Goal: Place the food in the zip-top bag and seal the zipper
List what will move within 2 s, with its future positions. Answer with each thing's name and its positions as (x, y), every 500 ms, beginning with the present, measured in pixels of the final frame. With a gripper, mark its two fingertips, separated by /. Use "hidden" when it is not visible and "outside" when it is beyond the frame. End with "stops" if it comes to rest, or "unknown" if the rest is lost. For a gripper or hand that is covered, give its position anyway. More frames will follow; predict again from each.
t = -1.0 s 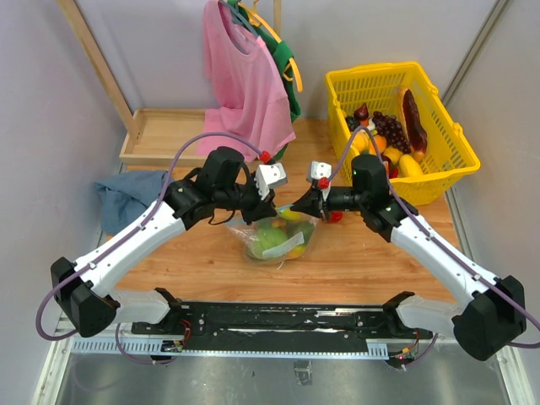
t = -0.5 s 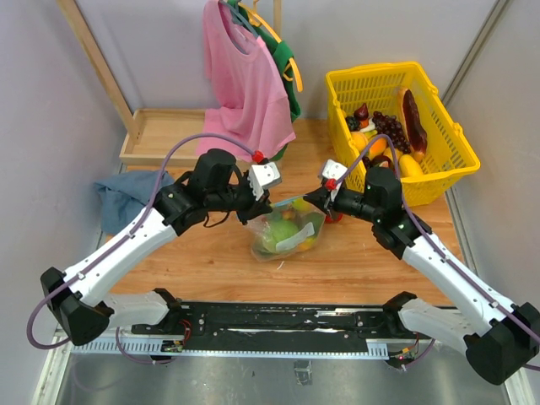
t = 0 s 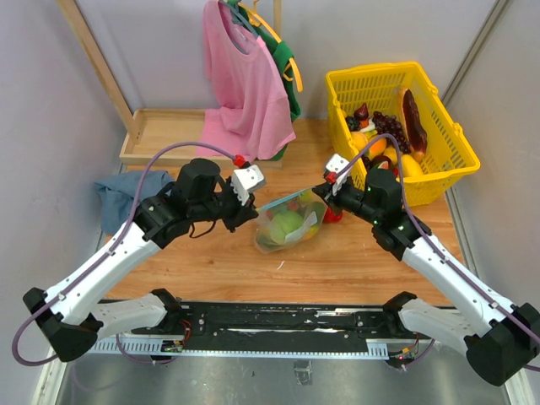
clear zip-top bag of food: (290, 221) (284, 227) (272, 217) (258, 212) (251, 217)
robot's left gripper: (257, 213)/(258, 214) (248, 224)/(248, 224) (230, 222)/(231, 222) (216, 228)/(219, 227) (166, 200)/(192, 194)
robot's right gripper: (314, 187)/(315, 186) (302, 187)/(302, 187) (311, 180)/(329, 163) (357, 185)/(394, 171) (398, 190)/(441, 189)

